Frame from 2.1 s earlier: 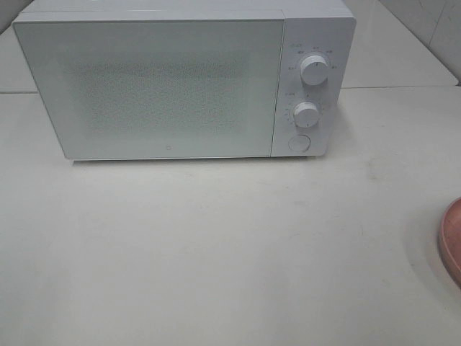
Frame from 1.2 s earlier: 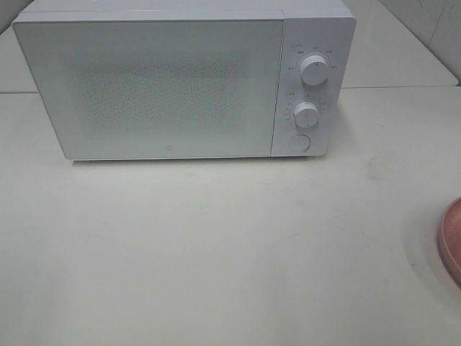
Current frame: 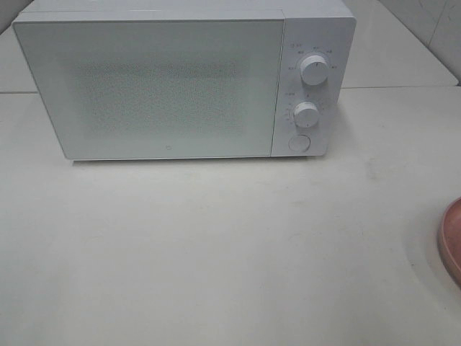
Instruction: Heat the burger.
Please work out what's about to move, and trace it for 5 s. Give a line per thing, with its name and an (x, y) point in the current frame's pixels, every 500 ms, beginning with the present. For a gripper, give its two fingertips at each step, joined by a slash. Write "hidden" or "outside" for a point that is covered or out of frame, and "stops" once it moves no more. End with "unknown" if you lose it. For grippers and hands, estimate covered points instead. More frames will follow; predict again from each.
black robot gripper: outside outside outside (437, 108)/(457, 97) (423, 132)/(449, 125) (380, 146)/(412, 145) (356, 165)/(385, 165) (352, 165)/(379, 167) (359, 157)/(374, 173) (365, 159)/(370, 177) (353, 167)/(358, 180)

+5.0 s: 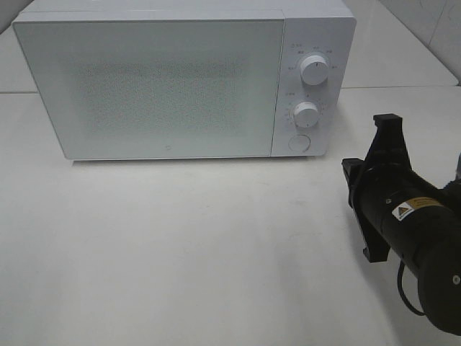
white microwave door: (157, 89) (157, 89) (157, 89) (157, 89) (157, 89) (157, 89) (157, 89) (157, 89) (153, 104) (131, 134) (109, 155)
black robot gripper: (354, 167)/(359, 180) (331, 170)/(335, 180) (310, 153)/(313, 160) (304, 151)/(306, 156) (303, 149)/(305, 155) (303, 142)/(305, 148) (299, 142)/(302, 147) stops

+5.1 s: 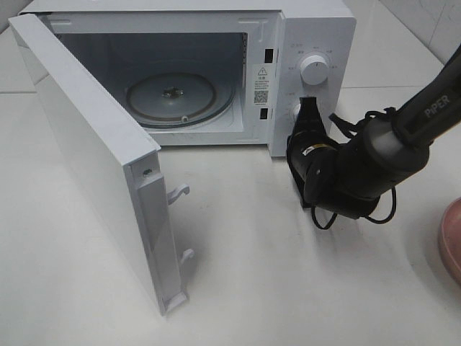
black robot gripper: (297, 140)/(300, 145) (294, 145)/(297, 150) (282, 165)/(287, 168) (283, 204)/(297, 205) (332, 220)/(360, 216) (404, 223)/(441, 216) (431, 233)/(460, 225) (428, 247)/(460, 235) (417, 259)/(454, 243) (413, 267)/(450, 249) (416, 269)/(451, 250)

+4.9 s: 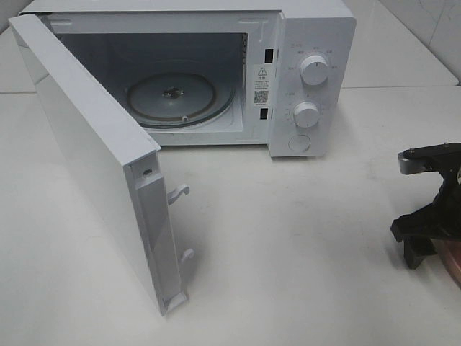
pink plate: (451, 244) (454, 249) (458, 255) hidden hidden hidden hidden hidden (441, 171) (420, 171) (398, 171)
black robot gripper: (413, 267)/(450, 249) (426, 275)/(452, 257) (447, 274)/(458, 263) outside outside outside outside outside (446, 216)/(453, 206) (434, 215)/(441, 204) (423, 215)/(429, 201)

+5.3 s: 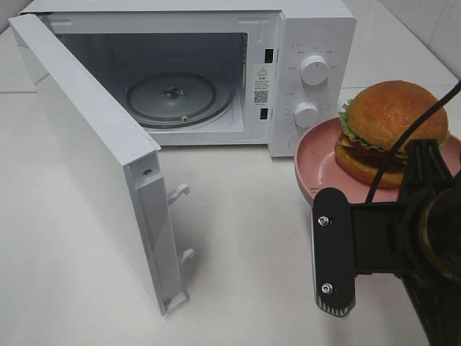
pink plate: (385, 171) (335, 163) (305, 155) (277, 153) (272, 163) (264, 173) (251, 181) (223, 164) (205, 156) (188, 144) (182, 137)
burger: (392, 133) (334, 122) (299, 111) (267, 109) (257, 122) (248, 133) (234, 145) (205, 128) (187, 125) (171, 114) (166, 108)
black robot gripper: (416, 214)/(421, 200) (370, 202)/(377, 188) (348, 188)/(354, 175) (334, 183)/(339, 170) (334, 192)/(340, 179) (332, 200)/(338, 187) (317, 202)/(323, 190) (282, 181)/(287, 169) (261, 167)/(266, 156) (242, 149)/(247, 138) (235, 140)/(239, 129)

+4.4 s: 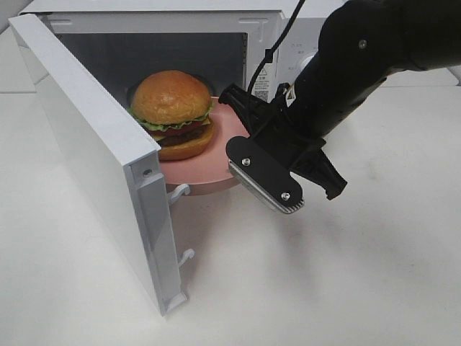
pink plate: (189, 145) (184, 140) (175, 125) (167, 112) (164, 106) (165, 102) (168, 100) (171, 99) stops
burger: (171, 115) (168, 110) (161, 100) (155, 89) (155, 76) (158, 71) (162, 70) (167, 69) stops
black robot gripper: (243, 151)/(248, 139) (238, 143)/(243, 133) (222, 127)/(226, 117) (207, 112)/(211, 102) (198, 104)/(202, 94) (195, 101)/(199, 91) (196, 101)/(199, 92) (197, 102)/(200, 92) (206, 114)/(210, 85) (215, 127)/(219, 77) (238, 124)/(248, 59)

